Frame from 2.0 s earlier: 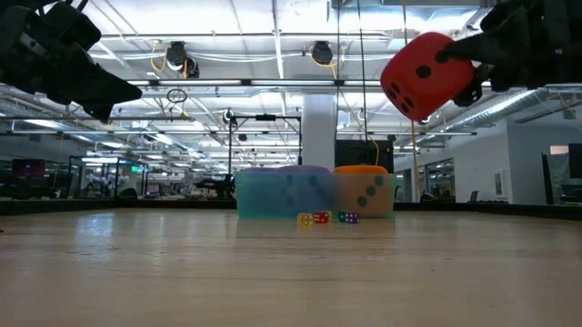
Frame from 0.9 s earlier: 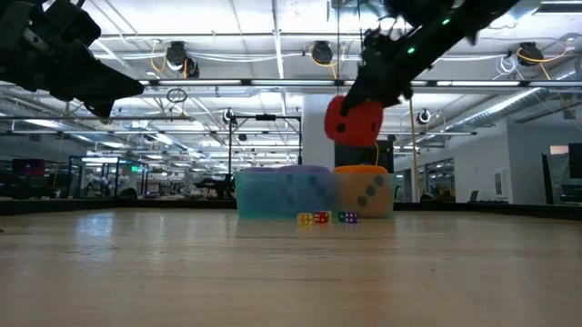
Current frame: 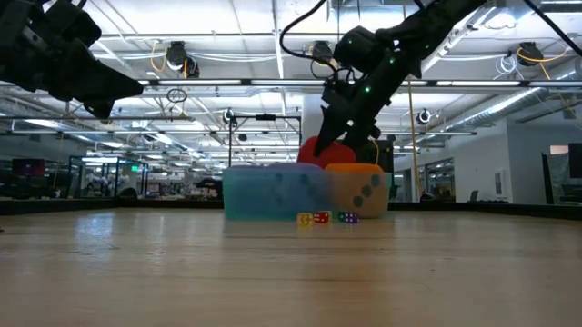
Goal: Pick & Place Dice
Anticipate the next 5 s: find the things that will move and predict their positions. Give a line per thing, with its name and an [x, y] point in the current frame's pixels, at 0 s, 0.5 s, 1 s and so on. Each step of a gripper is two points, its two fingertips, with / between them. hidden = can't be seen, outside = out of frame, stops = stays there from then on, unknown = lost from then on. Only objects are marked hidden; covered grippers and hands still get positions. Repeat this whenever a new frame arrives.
robot's left gripper: [142, 90]/[139, 87] [147, 92]/[146, 89] [198, 64]/[198, 64] [281, 86]/[281, 86] [327, 107]/[327, 107] [322, 147]/[322, 147] [322, 144]/[322, 143] [293, 100]/[293, 100] [221, 41]/[221, 41] [165, 41]/[165, 40] [169, 50]/[169, 50]
robot's right gripper: [319, 148]/[338, 156] [324, 146]/[342, 152] [323, 146]/[334, 149] [323, 146]/[332, 149] [323, 146]/[329, 148] [317, 141]/[319, 141] [309, 130]/[311, 135] [309, 113]/[313, 121] [312, 87]/[316, 104] [377, 11]/[370, 47] [395, 49]/[392, 66]

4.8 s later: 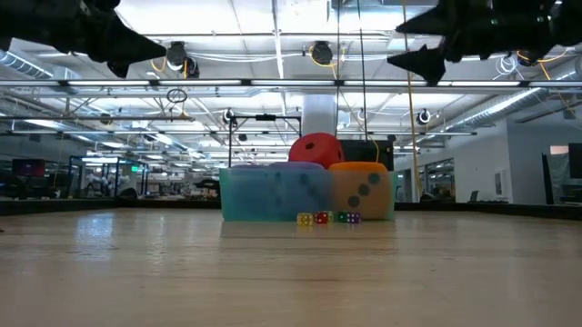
robot's left gripper: [166, 53]/[166, 53] [171, 48]/[171, 48] [173, 40]/[173, 40] [171, 42]/[171, 41] [177, 50]/[177, 48] [194, 62]/[194, 62] [196, 51]/[196, 51] [227, 90]/[227, 90] [251, 125]/[251, 125] [262, 189]/[262, 189] [275, 188]/[275, 187]
robot's right gripper: [396, 27]/[389, 56] [394, 67]/[394, 68] [412, 61]/[412, 61] [430, 74]/[430, 74] [437, 71]/[437, 71] [443, 66]/[443, 66] [450, 86]/[450, 86] stops

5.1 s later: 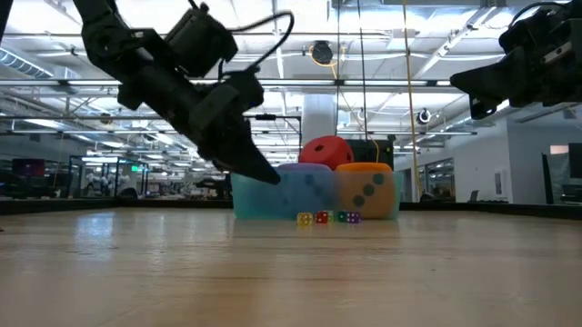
small yellow die: [305, 219] [305, 219] [305, 219] [305, 219] [337, 216] [373, 216] [383, 218] stops
small purple die: [354, 217] [354, 217] [354, 217] [354, 217] hidden [377, 215] stops
robot's left gripper: [279, 181]/[279, 181] [298, 179]/[300, 177] [300, 222]/[306, 224] [304, 219]/[309, 221] [310, 217]/[312, 217] [313, 214]/[314, 214] [319, 200]/[321, 200] [311, 149]/[312, 150] [212, 98]/[212, 97] [202, 106]/[202, 106] [201, 109]/[201, 109]
robot's right gripper: [453, 86]/[453, 86] [452, 88]/[452, 88] [451, 92]/[450, 93] [451, 92]/[450, 92] [451, 92]/[450, 92] [451, 92]/[450, 92] [451, 92]/[450, 92] [451, 95]/[451, 95] [439, 109]/[439, 109] [413, 131]/[411, 133] [395, 177]/[385, 174]

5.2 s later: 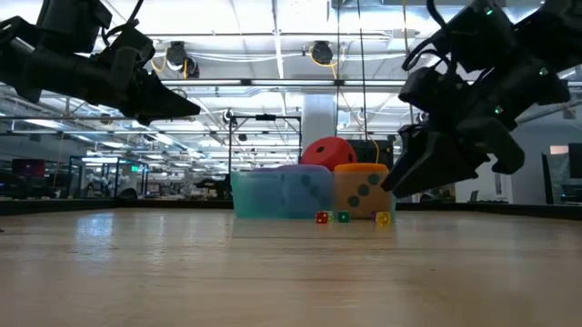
robot's left gripper: [201, 109]/[201, 109] [201, 109]/[201, 108] [201, 109]/[201, 108] [201, 109]/[201, 108] [201, 108]/[201, 107] [201, 108]/[201, 107] [202, 106]/[202, 105] [203, 100]/[203, 99] [203, 100]/[203, 99] [203, 100]/[204, 99] [251, 75]/[251, 74]
robot's right gripper: [392, 190]/[383, 186] [384, 204]/[376, 200] [386, 220]/[378, 216] [385, 226]/[380, 224] [381, 209]/[379, 208] [357, 118]/[358, 119] [360, 163]/[362, 164] [354, 156]/[361, 160] [351, 124]/[357, 140] [352, 129]/[354, 136] [344, 131]/[346, 128]

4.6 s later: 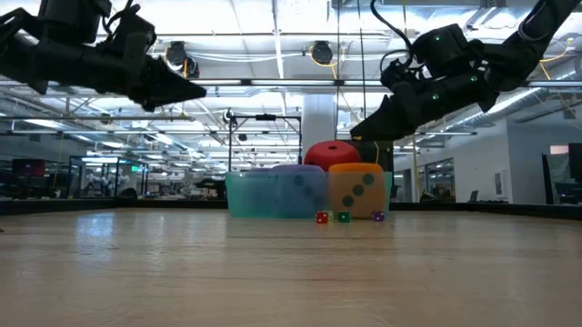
robot's left gripper: [207, 93]/[207, 92] [265, 70]/[265, 70] [321, 79]/[321, 79] [354, 106]/[354, 106] [346, 128]/[346, 128] [329, 98]/[329, 98] [272, 90]/[272, 90] [267, 102]/[267, 102] [297, 146]/[297, 146] [318, 193]/[322, 200] [316, 208]/[320, 215]
robot's right gripper: [351, 131]/[353, 136] [342, 126]/[344, 124] [340, 123]/[342, 115] [341, 125]/[344, 118] [342, 128]/[345, 121] [352, 104]/[356, 105] [391, 64]/[386, 73] [408, 89]/[408, 90] [412, 87]/[412, 87] [419, 87]/[418, 87] [419, 85]/[419, 85]

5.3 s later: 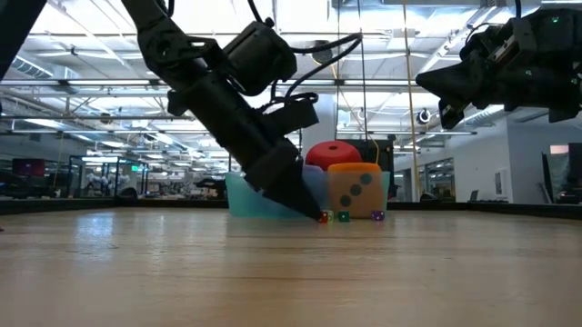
small red die: [321, 217] [321, 217] [321, 217] [327, 216] [356, 214] [382, 218] stops
robot's left gripper: [316, 210]/[321, 217] [322, 209]/[325, 213] [321, 217]/[324, 222] [323, 214]/[327, 218] [326, 215]/[326, 215] [321, 192]/[321, 192] [235, 117]/[235, 117] [208, 184]/[209, 184] [228, 190]/[228, 190] [234, 190]/[234, 189] [234, 185]/[234, 185]
robot's right gripper: [419, 86]/[419, 86] [419, 86]/[419, 86] [419, 87]/[419, 87] [419, 87]/[419, 87] [419, 87]/[419, 87] [423, 103]/[423, 103] [413, 113]/[413, 113] [406, 145]/[406, 145] [377, 173]/[377, 173] [376, 187]/[376, 187] [375, 160]/[375, 161]

